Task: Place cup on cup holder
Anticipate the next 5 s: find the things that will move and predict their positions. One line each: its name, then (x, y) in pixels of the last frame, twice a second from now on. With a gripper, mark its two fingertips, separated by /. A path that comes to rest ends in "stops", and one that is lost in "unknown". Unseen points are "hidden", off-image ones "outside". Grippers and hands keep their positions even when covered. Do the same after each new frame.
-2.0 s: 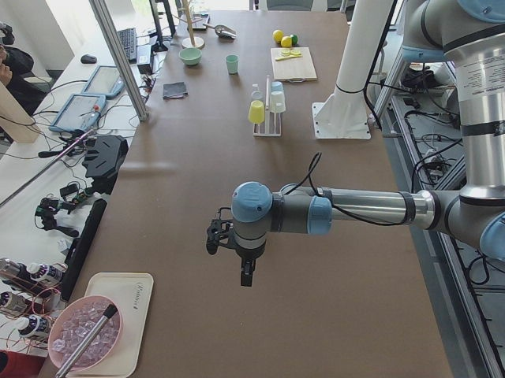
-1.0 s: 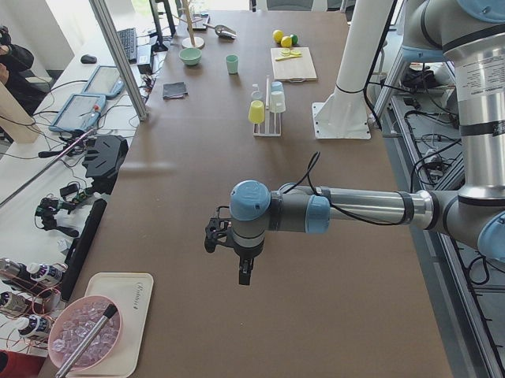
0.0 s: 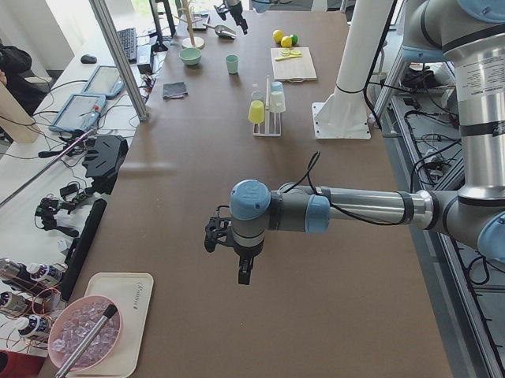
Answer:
robot's left gripper: (245, 279)/(249, 250) (244, 279)/(249, 250) (244, 278)/(248, 250) (233, 269)/(239, 241) (206, 227)/(216, 204) (202, 201)/(212, 182) (206, 196)/(217, 178) (204, 200)/(212, 180) (217, 197)/(225, 179) (228, 196)/(236, 178) (234, 199)/(242, 182)
robot's right gripper: (246, 35)/(239, 27) (239, 47)/(231, 39) (233, 56)/(222, 49) (234, 62)/(221, 58) (237, 66)/(223, 63) stops

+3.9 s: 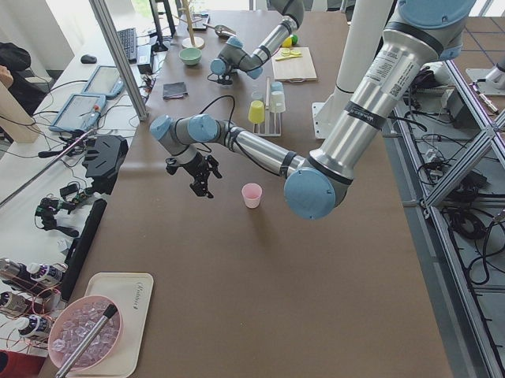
pink cup: (252, 195) (252, 195) (252, 195) (252, 195) (252, 195) (252, 195) (252, 195) (252, 195) (253, 192) (254, 187) (250, 179)
robot's left gripper: (213, 197)/(221, 179) (227, 195)/(235, 178) (233, 198)/(241, 181) (237, 201)/(244, 185) (241, 202)/(248, 186) (246, 207)/(254, 191) (247, 209)/(256, 192) (248, 209)/(257, 193) (251, 208)/(259, 192) (255, 202)/(261, 190) (249, 191)/(256, 179)
robot's right gripper: (239, 66)/(225, 64) (238, 65)/(225, 64) (238, 65)/(224, 64) (238, 65)/(225, 64) (237, 65)/(226, 64) (231, 59)/(220, 58) (231, 50)/(221, 47) (235, 39)/(225, 35) (243, 33)/(233, 29) (241, 38)/(232, 35) (241, 46)/(232, 44)

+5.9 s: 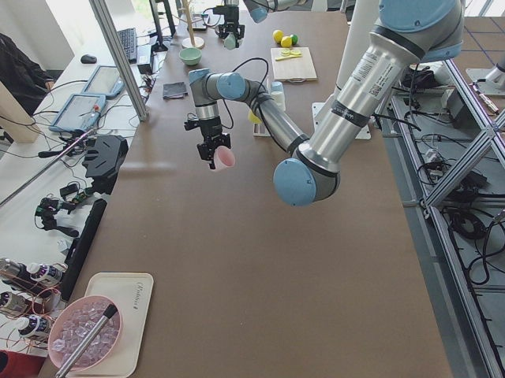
pink cup: (223, 158) (221, 137) (220, 116) (221, 95) (236, 80) (253, 75) (272, 84) (276, 85) (276, 87) (276, 91) (277, 99)
green cup: (230, 41) (234, 44) (239, 47) (243, 51) (244, 59) (245, 68) (249, 76) (250, 77) (252, 79) (254, 81) (254, 85)
robot's left gripper: (214, 170)/(226, 164) (201, 153)/(212, 148) (198, 123)/(208, 116) (210, 101)/(221, 93) (227, 85)/(239, 77) (248, 79)/(260, 71) (265, 87)/(277, 80) (269, 88)/(280, 81) (269, 90)/(280, 84) (268, 92)/(279, 86) (268, 95)/(279, 89)
robot's right gripper: (237, 49)/(226, 48) (236, 40)/(225, 40) (239, 43)/(228, 43) (247, 61)/(237, 61) (248, 71)/(238, 70) (247, 77)/(237, 75) (250, 82)/(240, 79) (251, 83)/(241, 81) (252, 84)/(243, 81) (255, 86)/(246, 84) (256, 86)/(246, 84)

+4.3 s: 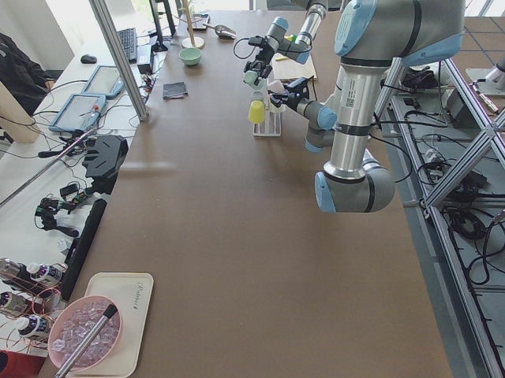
pink cup: (276, 88) (277, 96) (277, 104) (278, 111) stops
green cup: (253, 80) (254, 83) (255, 87) stops
robot's left gripper: (269, 92)/(279, 85) (268, 94)/(279, 87) (268, 96)/(278, 90) (266, 94)/(281, 85) (261, 80)/(276, 72) (236, 79)/(252, 72) (212, 104)/(229, 97) (206, 135)/(221, 125) (217, 166)/(229, 153) (218, 203)/(226, 186) (223, 238)/(228, 216)
robot's right gripper: (254, 85)/(244, 83) (256, 87)/(246, 84) (258, 86)/(246, 83) (259, 85)/(246, 82) (259, 84)/(245, 81) (254, 77)/(240, 74) (245, 61)/(231, 57) (249, 48)/(236, 42) (247, 34)/(236, 27) (243, 20)/(236, 11) (250, 9)/outside

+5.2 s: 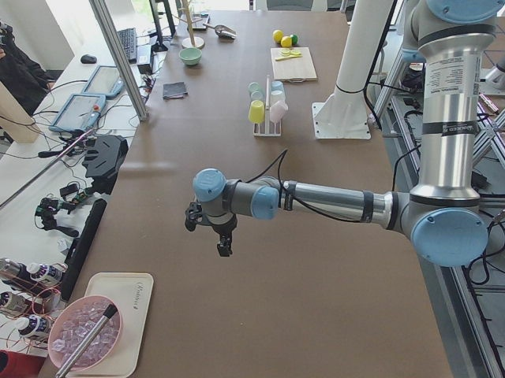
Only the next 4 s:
robot's left gripper: (229, 252)/(233, 228) (240, 275)/(242, 246) (243, 289)/(244, 259) (242, 290)/(242, 261) stops
robot's right gripper: (252, 6)/outside (258, 4)/outside (260, 8)/(260, 1) (258, 7)/(258, 1) (253, 8)/(254, 2) (250, 12)/(251, 6) stops

